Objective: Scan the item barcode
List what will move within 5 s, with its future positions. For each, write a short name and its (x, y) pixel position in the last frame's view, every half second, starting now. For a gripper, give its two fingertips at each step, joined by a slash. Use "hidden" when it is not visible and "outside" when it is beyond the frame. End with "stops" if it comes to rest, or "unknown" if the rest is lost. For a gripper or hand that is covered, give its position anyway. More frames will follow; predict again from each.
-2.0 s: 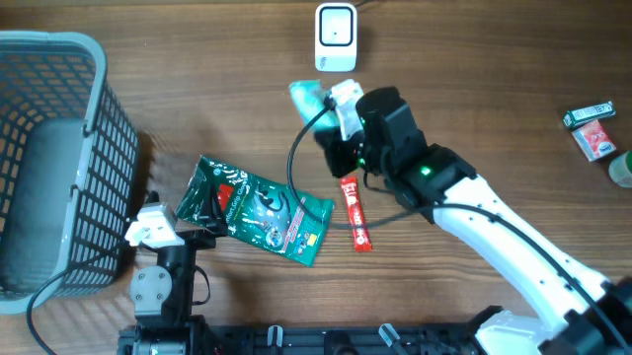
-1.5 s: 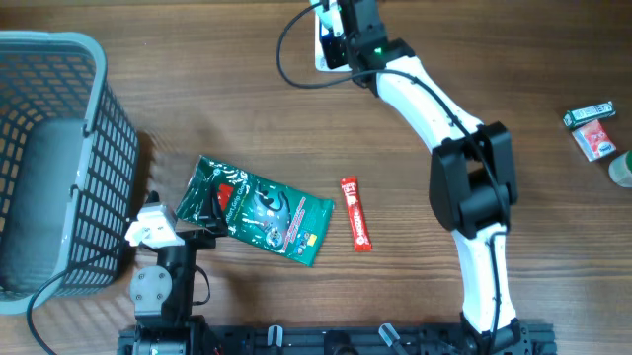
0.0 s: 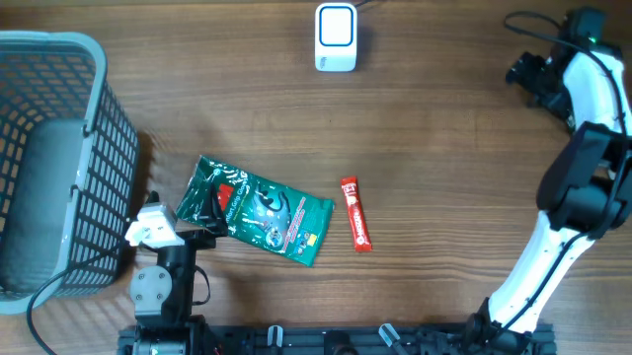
red stick sachet: (355, 213) (355, 213) (355, 213) (355, 213) (355, 221) (348, 213) (341, 203) (344, 202) (347, 201) (330, 166) (320, 90)
right gripper: (509, 80)/(523, 56) (455, 124)/(470, 106) (401, 167)/(416, 155) (347, 211)/(362, 205) (349, 223)/(360, 219) (344, 214)/(347, 211) (340, 204)/(336, 200) (344, 203)/(340, 199) (348, 202)/(345, 198) (334, 169)/(331, 165) (322, 96)/(321, 92)

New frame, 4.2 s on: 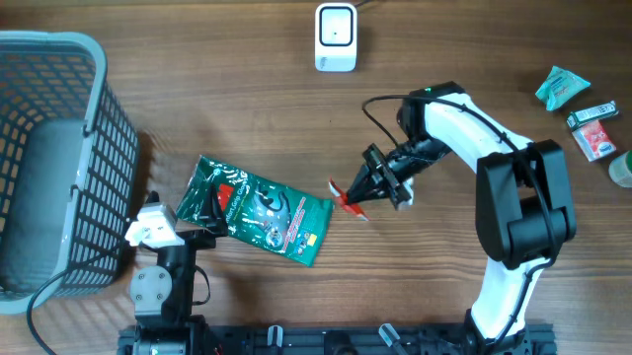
red stick sachet: (348, 201) (318, 143) (322, 55) (327, 62) (409, 86) (533, 125) (548, 150) (551, 155) stops
green 3M glove pouch: (256, 210) (256, 210) (256, 210) (256, 210) (256, 210) (256, 210) (256, 210) (254, 210) (261, 190) (293, 178) (330, 169)
right gripper: (350, 202)/(347, 197) (323, 147)/(321, 143) (322, 62)/(321, 57) (331, 66)/(331, 61) (416, 88)/(415, 83) (480, 132)/(475, 124) (342, 168)/(330, 152) (308, 221)/(295, 207) (305, 222)/(296, 213) (314, 205)/(313, 198) (326, 188)/(333, 181)

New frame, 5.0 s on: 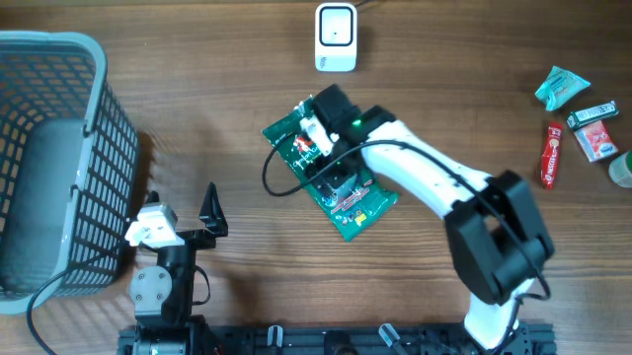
green 3M glove pouch: (330, 169) (335, 162) (306, 178) (300, 169) (292, 164) (284, 157) (319, 153) (333, 176) (330, 187) (321, 191) (291, 131)
right gripper: (326, 188)/(333, 181) (318, 195)/(326, 188) (308, 191)/(307, 184) (310, 177)/(307, 171) (306, 172)/(303, 167) (297, 162)/(295, 157) (326, 160)/(325, 153) (333, 185)/(333, 178) (333, 202)/(338, 196) (325, 204)/(332, 200) (292, 153)/(294, 148)

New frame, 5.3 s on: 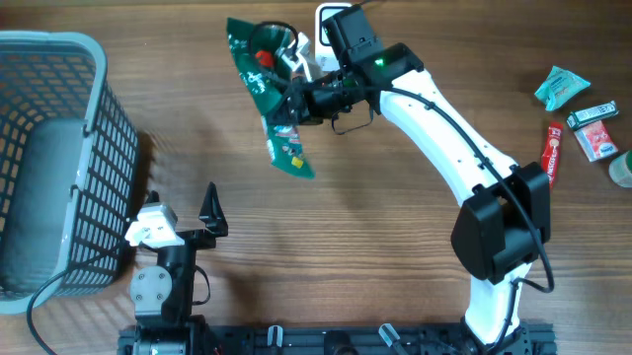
small teal packet: (562, 88) (562, 88) (562, 88) hidden hidden hidden hidden hidden hidden (588, 89) (588, 89)
red stick sachet: (551, 155) (551, 155) (551, 155) (551, 155) (555, 156) (576, 162) (597, 169) stops
green 3M glove pouch: (273, 96) (309, 30) (365, 24) (446, 58) (521, 98) (535, 106) (548, 114) stops
small green and white box: (592, 114) (592, 114) (592, 114) hidden hidden hidden hidden hidden hidden (619, 114) (619, 114)
right gripper: (273, 122)/(271, 116) (310, 56)/(314, 50) (356, 35)/(358, 28) (438, 67)/(442, 62) (514, 109)/(523, 110) (519, 110)/(539, 118) (524, 110)/(556, 126) (500, 134)/(541, 143) (476, 158)/(526, 160) (451, 181)/(512, 177) (451, 181)/(512, 177)

